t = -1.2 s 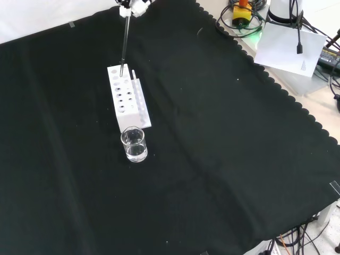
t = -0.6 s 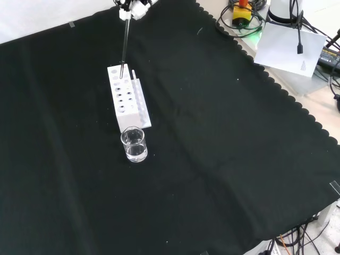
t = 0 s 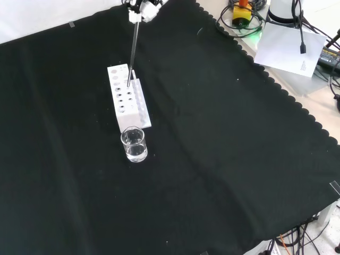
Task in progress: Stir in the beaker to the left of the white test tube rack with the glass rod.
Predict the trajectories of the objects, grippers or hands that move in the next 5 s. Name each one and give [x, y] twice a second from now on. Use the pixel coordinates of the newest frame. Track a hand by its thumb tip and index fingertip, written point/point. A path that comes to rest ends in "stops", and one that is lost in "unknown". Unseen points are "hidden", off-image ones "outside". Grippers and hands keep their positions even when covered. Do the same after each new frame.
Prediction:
glass rod: [133, 51] [136, 64] [136, 79] [134, 89] [131, 99] [134, 115] [133, 124] [134, 123] [135, 120] [137, 121] [136, 127]
white five-fingered robot hand: [144, 18]/[136, 19] [147, 29]/[140, 31] [146, 44]/[139, 47] [142, 55]/[135, 59] [139, 66]/[131, 71] [139, 84]/[133, 90] [139, 93]/[132, 100] [139, 93]/[133, 100] [140, 91]/[133, 97] [142, 94]/[135, 100] [141, 100]/[134, 107]

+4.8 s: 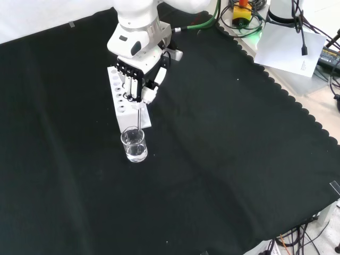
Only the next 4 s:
glass rod: [139, 126] [131, 129] [136, 127] [139, 130] [136, 133] [137, 130] [139, 128] [133, 127] [135, 121]
white five-fingered robot hand: [144, 99]/[138, 106] [136, 101]/[130, 108] [142, 100]/[135, 106] [145, 103]/[138, 110] [142, 106]/[135, 113] [143, 104]/[136, 111] [145, 101]/[137, 108] [138, 100]/[131, 107] [141, 93]/[134, 100]

